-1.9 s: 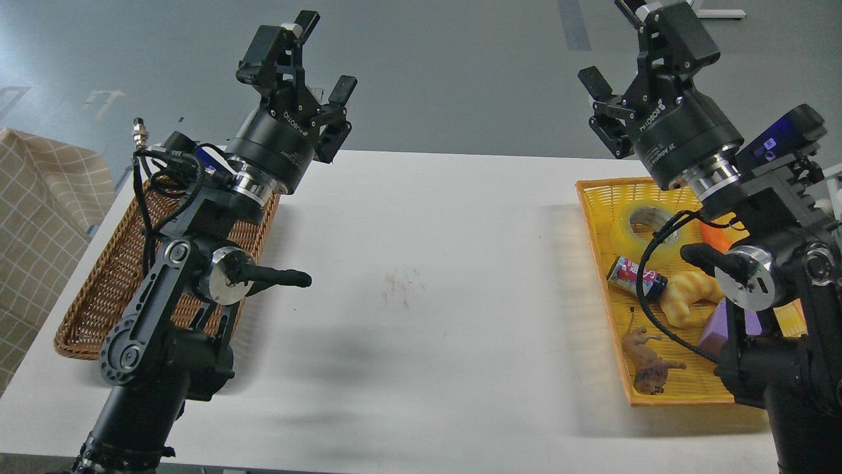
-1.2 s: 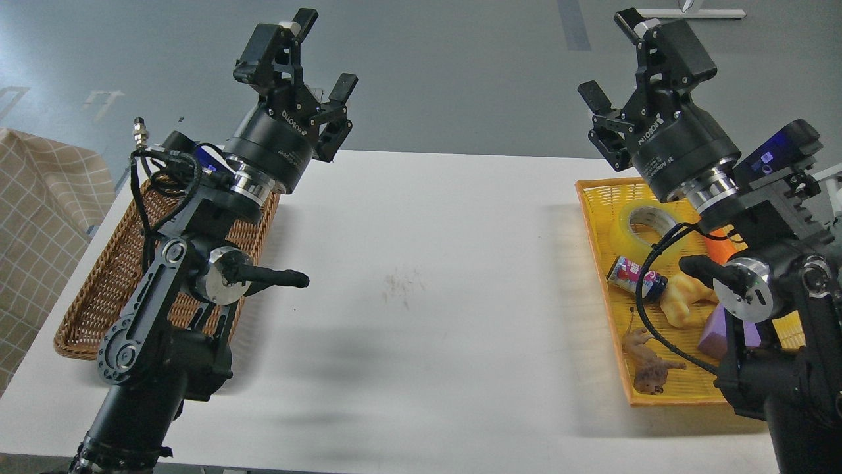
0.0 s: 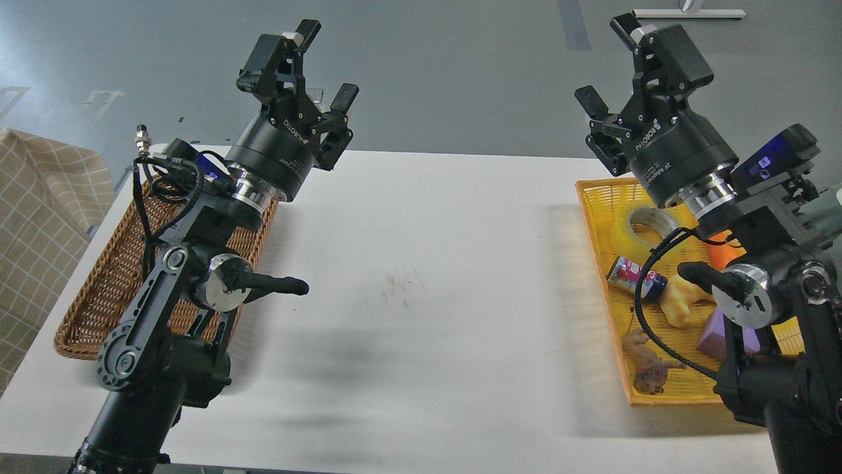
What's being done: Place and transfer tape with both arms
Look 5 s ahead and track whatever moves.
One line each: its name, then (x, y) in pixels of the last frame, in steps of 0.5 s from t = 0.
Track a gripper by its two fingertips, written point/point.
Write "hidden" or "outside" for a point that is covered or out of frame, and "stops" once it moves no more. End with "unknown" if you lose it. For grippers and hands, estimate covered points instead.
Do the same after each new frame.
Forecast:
robot's left gripper: (312, 23)/(349, 82) (312, 24)/(350, 82) (312, 15)/(350, 75) (302, 14)/(342, 73) outside/(297, 32) outside/(312, 34) outside/(312, 45) outside/(312, 55) (264, 6)/(313, 63) (261, 11)/(308, 67) (262, 21)/(308, 76)
robot's right gripper: (619, 18)/(582, 84) (608, 22)/(573, 88) (608, 23)/(573, 90) (612, 30)/(578, 95) (628, 21)/(590, 87) (648, 4)/(605, 72) (669, 14)/(651, 75) (730, 43)/(765, 81) (784, 60)/(827, 94) (791, 118)/outside (708, 162)/(765, 176)

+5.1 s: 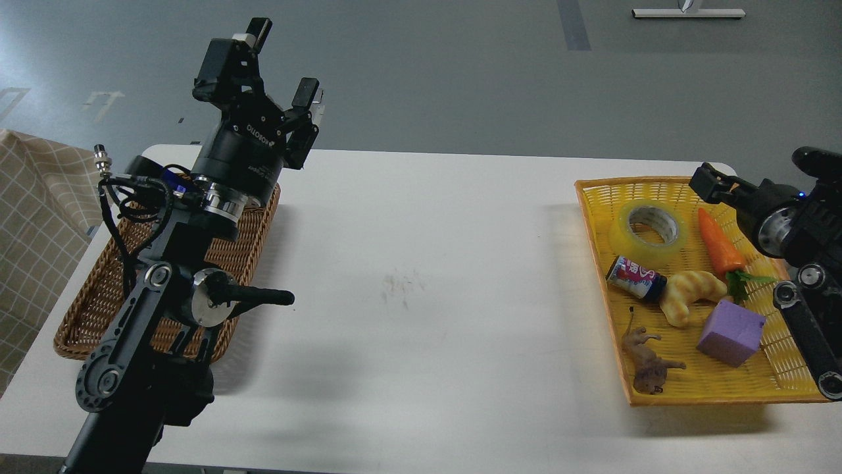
yellow tape roll: (649, 232) (649, 232) (649, 232) (649, 232) (647, 232) (646, 231) (644, 231) (647, 220) (645, 185) (575, 151) (463, 198)
robot's left gripper: (262, 21)/(308, 76) (263, 25)/(308, 79) (262, 26)/(307, 81) (263, 25)/(309, 80) (262, 25)/(308, 80) (260, 25)/(305, 80) (255, 31)/(301, 85) (254, 35)/(299, 88) stops
robot's right gripper: (700, 171)/(751, 185) (671, 204)/(716, 217) (658, 213)/(695, 227) (666, 218)/(694, 229) (668, 224)/(686, 231) (666, 224)/(684, 231) (671, 224)/(682, 228) (671, 223)/(679, 227) (686, 177)/(693, 180) (603, 140)/(610, 142) (485, 182)/(492, 182)

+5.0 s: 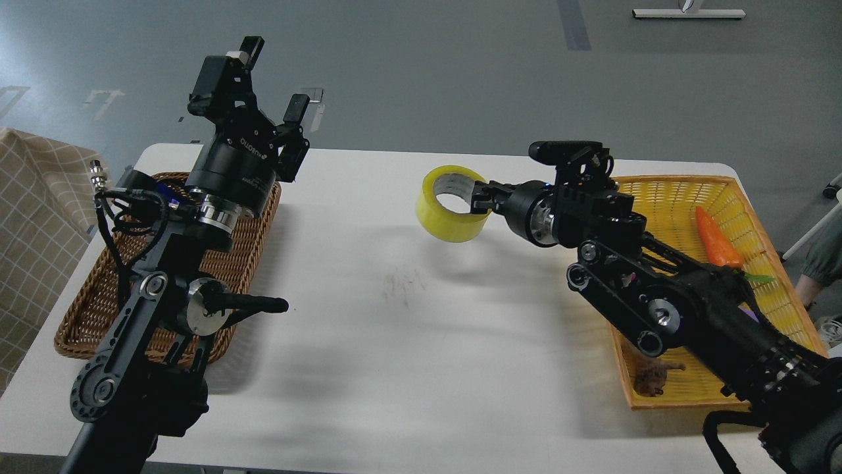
yellow tape roll: (453, 203) (435, 254) (434, 269) stops
robot's left gripper: (253, 40)/(297, 93) (249, 41)/(292, 95) (248, 42)/(291, 95) (241, 43)/(284, 96) (245, 47)/(288, 99) (244, 46)/(285, 99) (247, 23)/(297, 78) (412, 136)/(374, 135) (462, 227)/(422, 195) (444, 251)/(407, 220) (421, 267)/(391, 241)
robot's right gripper: (472, 193)/(480, 192) (454, 240)/(461, 239) (452, 254)/(463, 252) (437, 257)/(473, 251) (431, 183)/(481, 185) (503, 61)/(525, 104) outside/(615, 18) outside/(621, 27) outside outside outside/(623, 11)

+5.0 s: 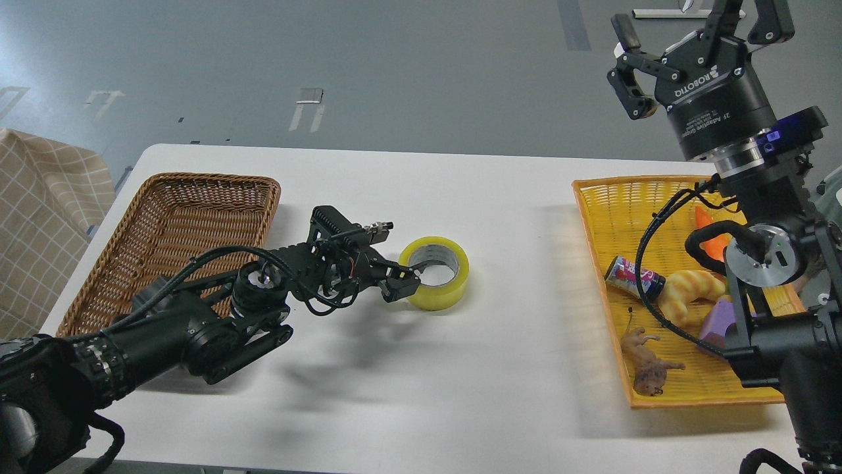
yellow tape roll: (434, 273) (432, 273) (431, 268) (427, 234) (375, 182) (289, 154) (236, 176) (222, 204) (209, 232) (201, 235) (200, 235)
robot's left gripper: (421, 267)/(392, 242) (416, 260)/(411, 255) (417, 253)/(413, 249) (422, 206)/(418, 202) (352, 152)/(347, 148) (266, 122)/(261, 118) (200, 153)/(194, 150) (162, 190)/(155, 187) (180, 217)/(149, 206) (185, 199)/(138, 189) (189, 26)/(167, 56)
robot's right gripper: outside/(624, 11) outside/(630, 49) (707, 5)/(636, 61) (704, 4)/(634, 60) (702, 7)/(633, 63) (697, 17)/(630, 71) (691, 25)/(626, 77) (690, 26)/(625, 79) (686, 30)/(622, 82) (684, 41)/(621, 92) (678, 37)/(616, 90)

